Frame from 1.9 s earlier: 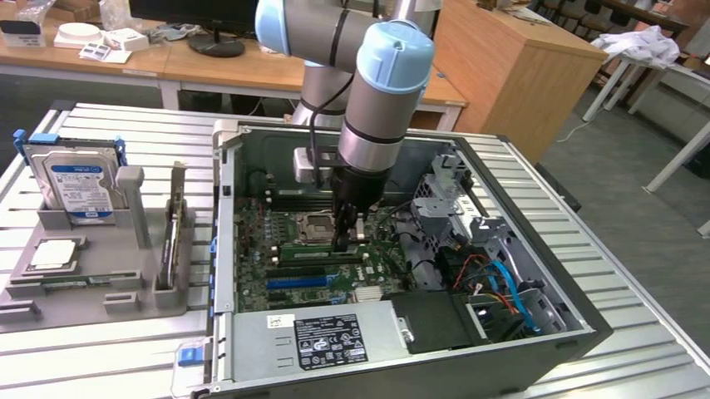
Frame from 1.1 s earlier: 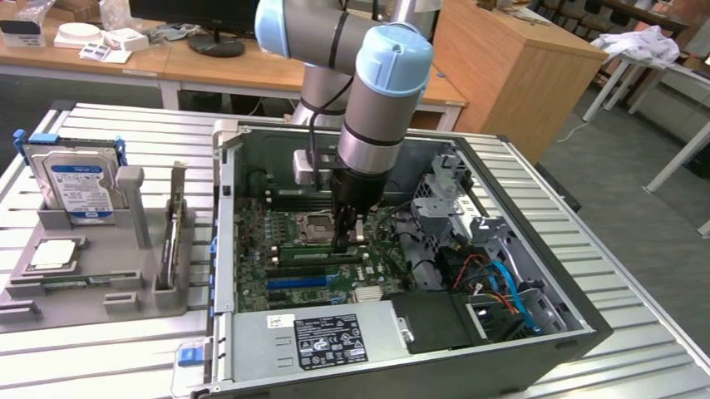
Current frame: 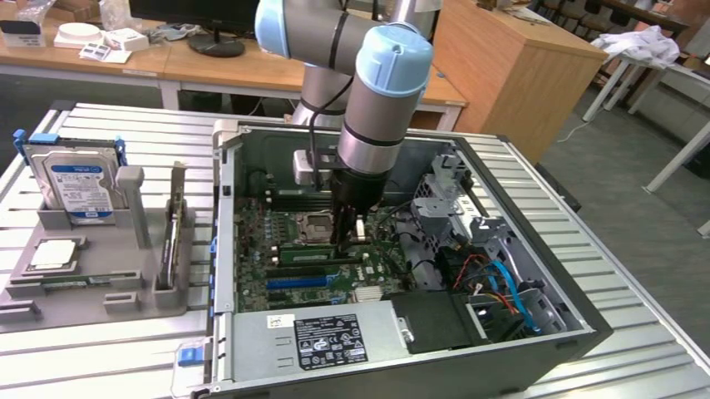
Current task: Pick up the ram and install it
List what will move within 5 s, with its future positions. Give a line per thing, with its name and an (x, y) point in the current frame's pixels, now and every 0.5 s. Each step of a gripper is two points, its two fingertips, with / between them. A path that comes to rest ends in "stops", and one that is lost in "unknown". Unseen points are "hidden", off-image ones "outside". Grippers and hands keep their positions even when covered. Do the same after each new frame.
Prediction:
gripper: (336, 247)/(338, 257) (335, 245)/(339, 258) (335, 245)/(339, 258) (336, 242)/(340, 255) (337, 238)/(341, 251) (339, 232)/(343, 246) (340, 228)/(344, 242) (341, 225)/(345, 238) (342, 222)/(346, 236) stops

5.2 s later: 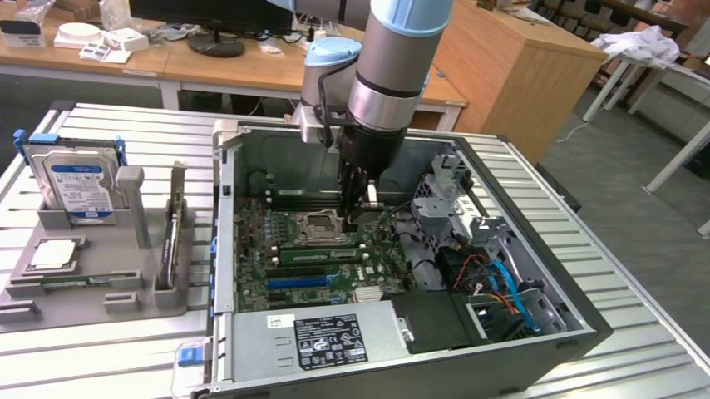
gripper: (343, 218)/(347, 231) (344, 215)/(348, 229) (345, 211)/(349, 224) (347, 206)/(351, 220) (348, 202)/(352, 215) (349, 198)/(353, 211) (350, 194)/(354, 207) stops

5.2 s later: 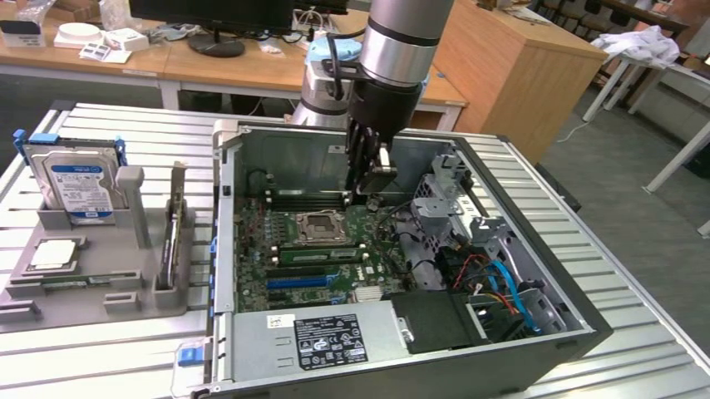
gripper: (351, 190)/(356, 203) (351, 190)/(356, 203) (351, 190)/(356, 203) (353, 195)/(354, 198) (353, 196)/(354, 197) (353, 196)/(354, 197) (353, 196)/(354, 197) (355, 196)/(355, 197) (359, 196)/(359, 197) (363, 196)/(363, 197) (367, 197)/(367, 197)

